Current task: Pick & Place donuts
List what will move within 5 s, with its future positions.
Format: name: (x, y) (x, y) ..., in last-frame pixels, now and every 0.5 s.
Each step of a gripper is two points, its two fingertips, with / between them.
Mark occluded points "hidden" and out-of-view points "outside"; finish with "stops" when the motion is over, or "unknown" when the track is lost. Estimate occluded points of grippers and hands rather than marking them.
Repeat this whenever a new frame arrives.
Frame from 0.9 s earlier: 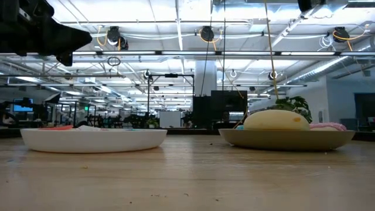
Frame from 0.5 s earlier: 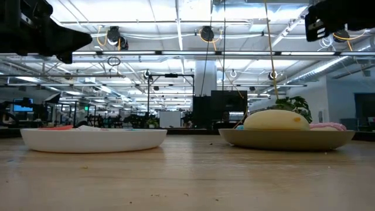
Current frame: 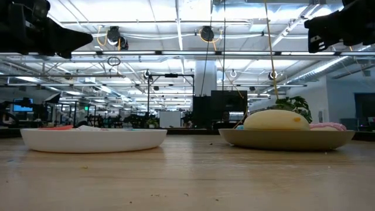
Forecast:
robot's left gripper: (94, 37)/(94, 37) (95, 46)/(95, 46) (94, 48)/(94, 48) (92, 42)/(92, 42) (87, 46)/(87, 46) stops
robot's right gripper: (308, 23)/(308, 23) (316, 19)/(316, 19) (316, 28)/(316, 28) (315, 32)/(315, 32) (315, 44)/(315, 44) stops

